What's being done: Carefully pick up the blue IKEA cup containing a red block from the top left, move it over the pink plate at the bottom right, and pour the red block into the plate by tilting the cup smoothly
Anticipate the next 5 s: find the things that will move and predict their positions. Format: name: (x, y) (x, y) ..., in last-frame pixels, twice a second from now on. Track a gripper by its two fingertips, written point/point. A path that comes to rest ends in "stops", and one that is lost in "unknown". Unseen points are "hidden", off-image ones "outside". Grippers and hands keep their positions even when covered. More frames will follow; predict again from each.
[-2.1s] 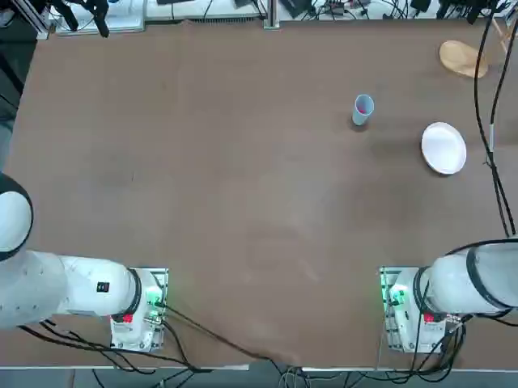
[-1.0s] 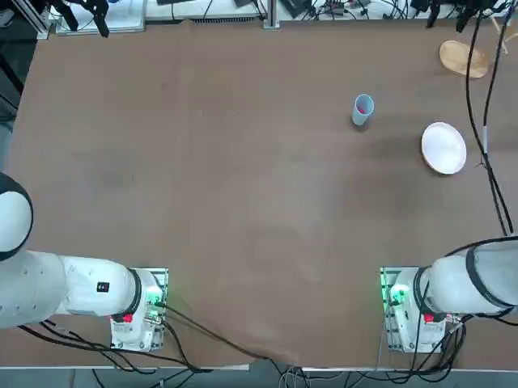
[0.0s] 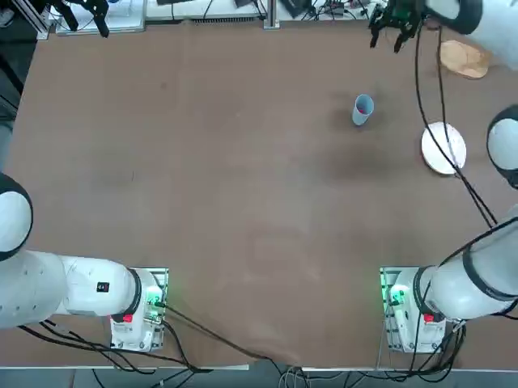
right gripper: (372, 47)/(396, 53) (361, 68)/(383, 72) (354, 85)/(375, 89) (350, 93)/(370, 98) (348, 97)/(368, 102) (346, 100)/(367, 104) (345, 103)/(365, 106) (345, 105)/(364, 109) (347, 106)/(363, 110) (350, 107)/(362, 110) (354, 108)/(361, 111)

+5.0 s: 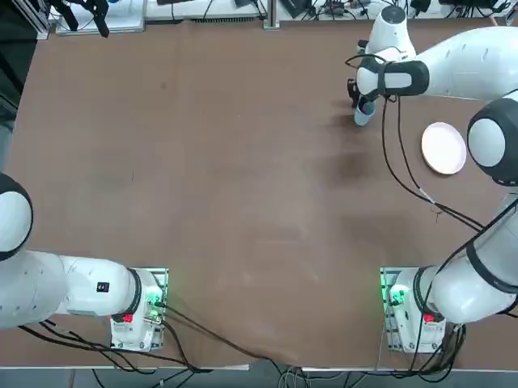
blue cup: (364, 110) (365, 109) (370, 112) (385, 105) (410, 103) (434, 105) (444, 118) (442, 128) (441, 131) (442, 133) (442, 136)
red block: (363, 112) (364, 110) (369, 109) (385, 102) hidden hidden hidden hidden hidden hidden hidden
right gripper: (354, 108)/(361, 111) (355, 108)/(359, 108) (359, 109)/(363, 110) (374, 101)/(377, 101) (397, 99)/(401, 99) (421, 101)/(424, 101) (433, 112)/(436, 112) (433, 119)/(437, 120) (436, 120)/(439, 122) (441, 120)/(443, 123) (444, 124)/(446, 128)

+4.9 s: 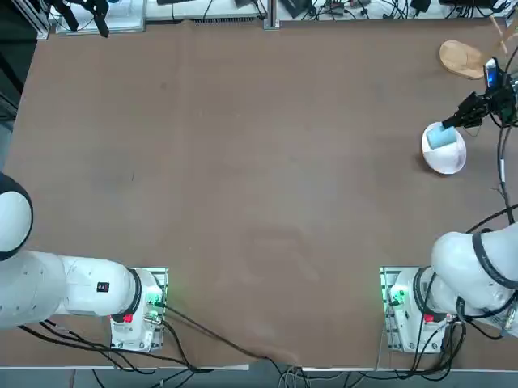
blue cup: (442, 136) (444, 136) (445, 135) (448, 133) (448, 133) (448, 136) (452, 140) (452, 137) (445, 128) (438, 115) (433, 103)
red block: hidden hidden hidden hidden hidden hidden (448, 154) (445, 145) stops
right gripper: (443, 124)/(444, 127) (448, 126)/(449, 129) (452, 126)/(452, 129) (456, 126)/(457, 129) (457, 126)/(458, 129) (458, 130)/(459, 133) (462, 133)/(463, 136) (462, 130)/(463, 133) (452, 120)/(453, 124) (440, 104)/(442, 107) (430, 92)/(432, 95)

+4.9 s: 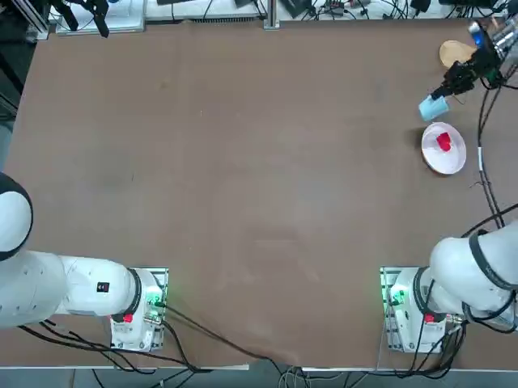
blue cup: (433, 107) (432, 93) (418, 82) (398, 82) (381, 87) (366, 101) (361, 107) stops
right gripper: (431, 95)/(434, 98) (425, 83)/(427, 85) (409, 73)/(412, 74) (387, 74)/(390, 75) (369, 80)/(373, 80) (355, 93)/(358, 94) (351, 99)/(354, 100) (350, 100)/(356, 102) (349, 93)/(362, 99) (352, 68)/(368, 79) (363, 40)/(384, 51)

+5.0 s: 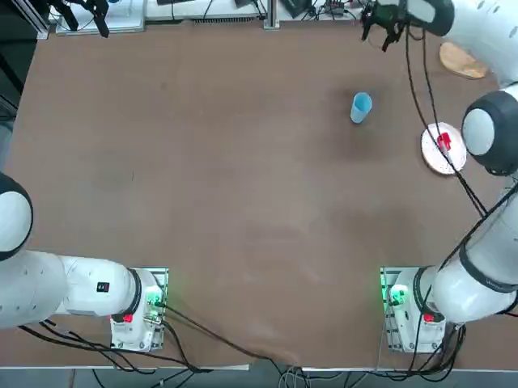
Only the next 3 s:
right gripper: (363, 40)/(384, 51) (410, 26)/(435, 31) (428, 19)/(457, 24) (434, 22)/(464, 26) (440, 23)/(471, 27) (443, 24)/(475, 27) (444, 27)/(476, 29)

